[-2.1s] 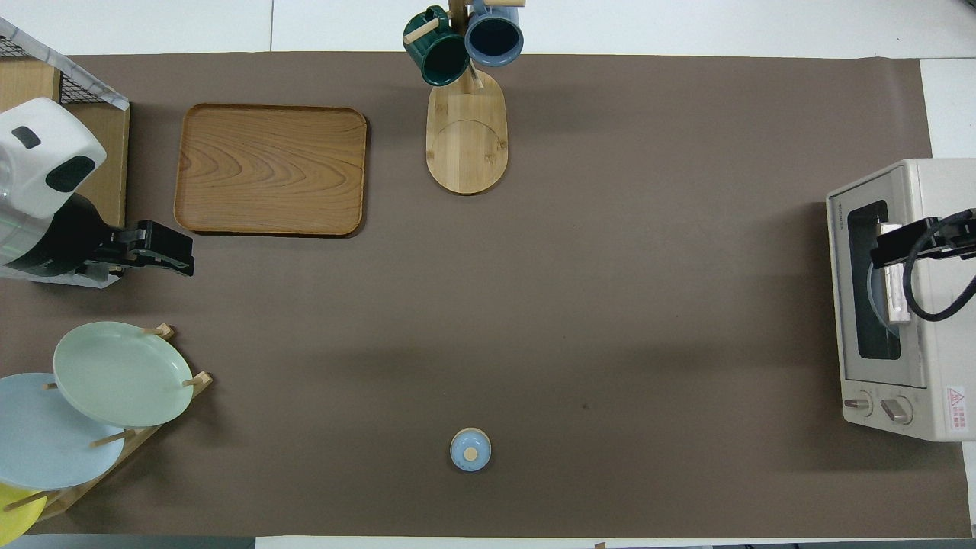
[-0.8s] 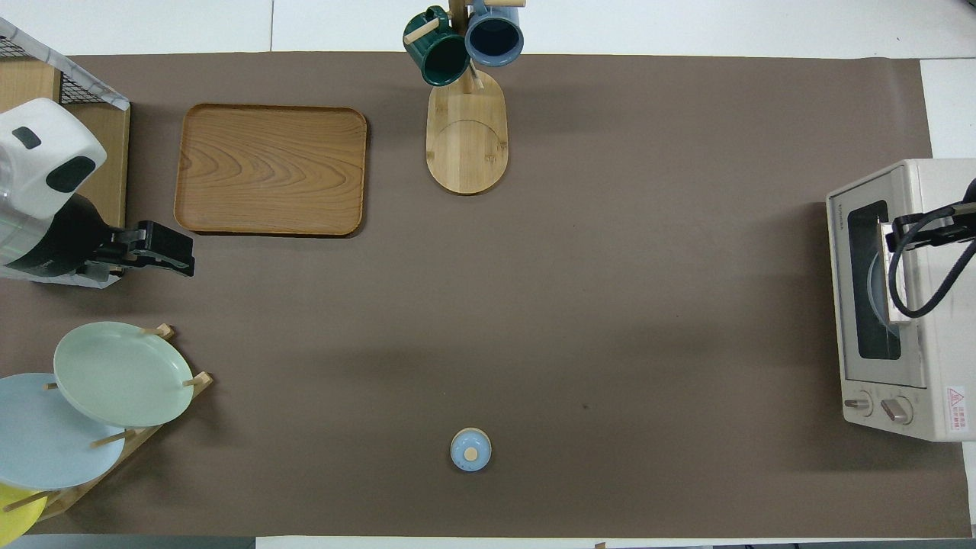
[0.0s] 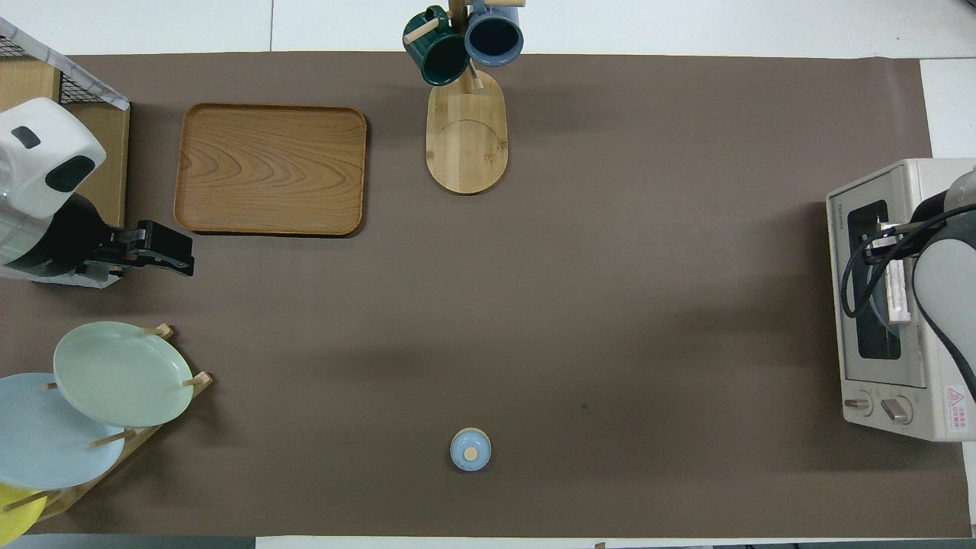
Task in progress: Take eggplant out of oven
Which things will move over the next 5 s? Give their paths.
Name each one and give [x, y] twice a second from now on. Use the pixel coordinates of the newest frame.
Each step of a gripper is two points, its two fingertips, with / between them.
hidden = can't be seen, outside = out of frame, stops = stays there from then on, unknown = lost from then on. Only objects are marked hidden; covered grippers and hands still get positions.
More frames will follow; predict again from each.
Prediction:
toaster oven door: [875, 276] [875, 276] [875, 276] [842, 278] [807, 283] [793, 286] stops
light blue plate: [917, 287] [917, 287] [917, 287] hidden hidden [917, 287] [899, 289] [872, 291] [858, 274] [813, 255] [643, 262]
robot's right gripper: [869, 256]/[868, 256] [883, 269]/[883, 269] [895, 281]/[895, 281] [855, 281]/[854, 281] [756, 279]/[756, 280] [725, 282]/[725, 282] [724, 266]/[721, 267] [815, 274]/[791, 275] [808, 286]/[790, 287] [764, 268]/[762, 269] [576, 281]/[574, 282]

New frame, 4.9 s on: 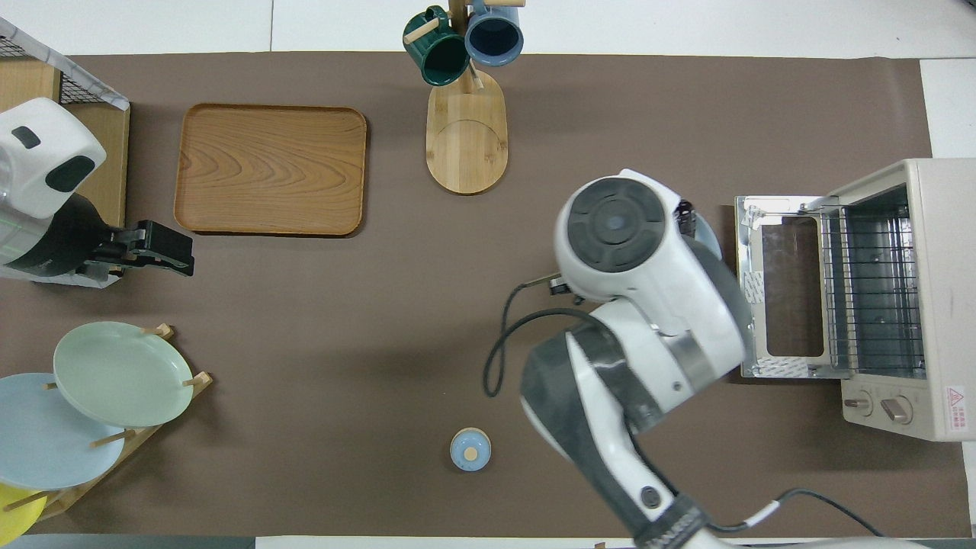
toaster oven door: [791, 287] [791, 287] [791, 287] [791, 287] [791, 287] [791, 287] [791, 287] [792, 286] [799, 284] [835, 279] [871, 276]
light blue plate: [662, 259] [486, 283] [476, 287] stops
dark purple eggplant: [688, 252] [511, 286] [497, 297] [494, 299] [494, 299] [494, 299] [494, 299] [494, 299] [494, 299] [494, 299] [478, 286]
robot's left gripper: [183, 264]/[102, 270] [183, 264]/[102, 270] [183, 264]/[102, 270] [183, 264]/[102, 270] [184, 263]/[102, 269] [247, 249]/[168, 247] [421, 261]/[357, 248] [506, 292]/[453, 275] [512, 307]/[462, 289] [513, 313]/[470, 297] [485, 295]/[470, 290]
robot's right gripper: [597, 279]/[595, 279] [435, 286]/[433, 286] [427, 285]/[418, 284] [466, 244]/[463, 244] [703, 253]/[702, 253] [710, 290]/[710, 290] [720, 288]/[720, 288] [729, 287]/[729, 287] [743, 280]/[742, 280] [813, 269]/[812, 269] [900, 277]/[899, 277]

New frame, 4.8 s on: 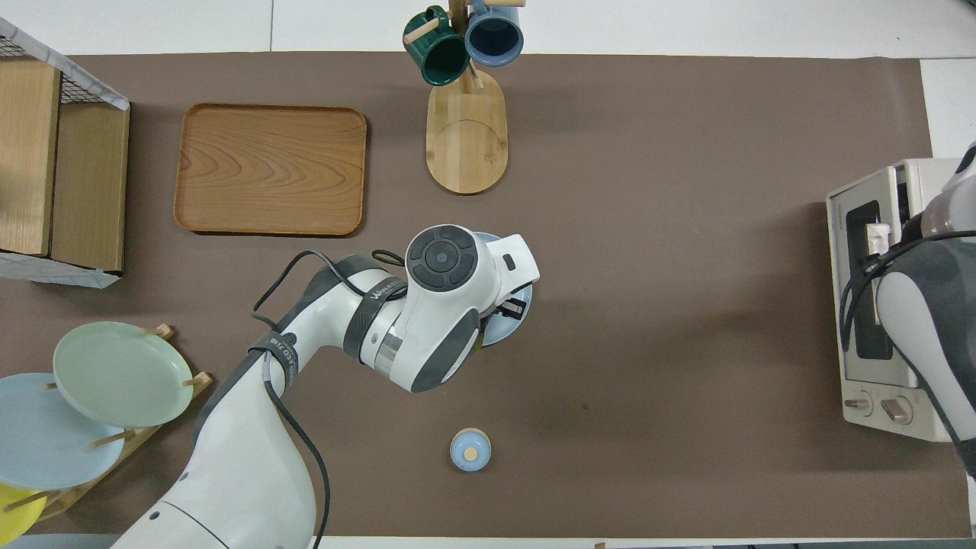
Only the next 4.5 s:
dark purple eggplant: [494, 299] [447, 263] [336, 213] [275, 177] [264, 165] stops
robot's left gripper: [499, 305]/[475, 297] [449, 262]/[432, 258] [323, 208]/[306, 209] [283, 183]/[267, 186] [267, 168]/[251, 171] [266, 161]/[223, 165] [209, 156]/[143, 163] [166, 218]/[85, 224] [178, 267]/[98, 273] [165, 260]/[80, 267]
robot's right gripper: [878, 267]/[877, 267] [930, 273]/[920, 276] [946, 263]/[890, 274] [935, 258]/[858, 271] [941, 260]/[861, 269] stops

